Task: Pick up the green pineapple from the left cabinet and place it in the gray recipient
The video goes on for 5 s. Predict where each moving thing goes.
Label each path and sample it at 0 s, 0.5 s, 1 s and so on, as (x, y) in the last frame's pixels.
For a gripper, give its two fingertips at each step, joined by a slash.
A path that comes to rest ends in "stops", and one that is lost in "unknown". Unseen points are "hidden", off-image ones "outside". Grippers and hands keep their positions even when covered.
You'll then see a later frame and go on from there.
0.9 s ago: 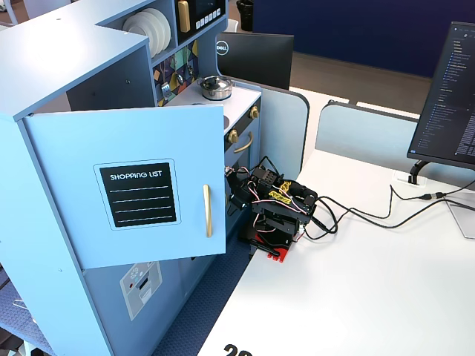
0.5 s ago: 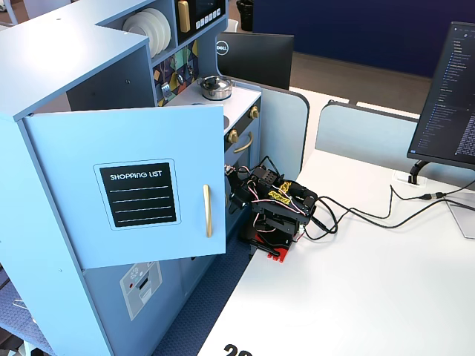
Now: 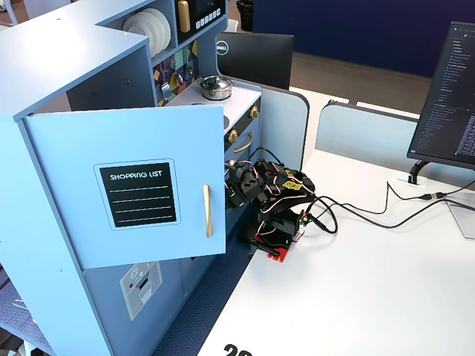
green toy pineapple: hidden hidden hidden hidden hidden hidden hidden hidden (205, 118) (177, 111) hidden
black robot gripper: (212, 212)/(209, 209) (200, 193)/(202, 186) (186, 193)/(189, 178) (176, 198)/(176, 180) (163, 197)/(163, 182) (157, 196)/(157, 185) (172, 180)/(173, 171) (203, 156)/(205, 147) (201, 128)/(206, 119) (174, 120)/(180, 113) (168, 121)/(180, 111)

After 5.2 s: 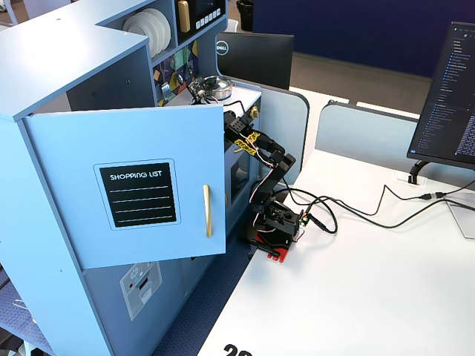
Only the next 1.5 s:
black robot gripper: (168, 122)/(182, 111) (206, 142)/(212, 133) (218, 195)/(217, 191) (221, 220)/(218, 217)

